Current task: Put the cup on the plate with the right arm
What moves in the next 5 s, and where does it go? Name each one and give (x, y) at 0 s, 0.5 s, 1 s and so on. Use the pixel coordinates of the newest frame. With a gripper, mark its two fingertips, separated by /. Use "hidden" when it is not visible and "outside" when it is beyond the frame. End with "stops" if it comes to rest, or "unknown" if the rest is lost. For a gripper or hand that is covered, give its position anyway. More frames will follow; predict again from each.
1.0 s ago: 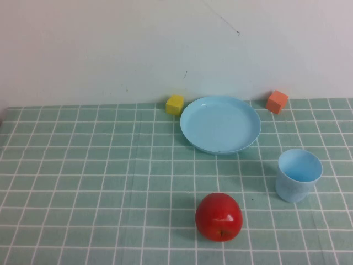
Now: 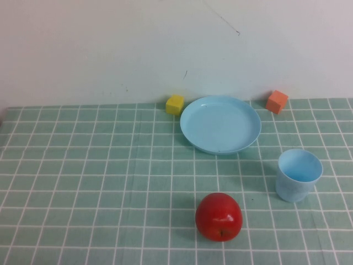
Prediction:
light blue cup: (298, 175) (298, 175) (298, 175) (298, 175) (298, 175) (298, 175) (301, 175) (271, 126) (243, 105) (233, 107) (231, 107)
robot's right gripper: outside outside outside outside outside (317, 147)/(330, 132) (306, 172)/(313, 165) (288, 99)/(289, 98) (243, 94)/(244, 93) (234, 98)/(235, 97) (232, 96)/(235, 92)

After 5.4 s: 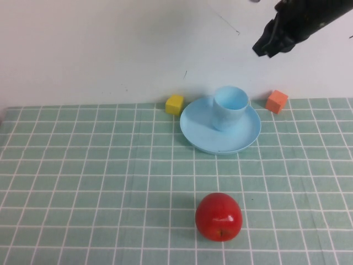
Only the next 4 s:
robot's right gripper: (259, 48)/(262, 44) outside outside outside outside outside outside outside outside

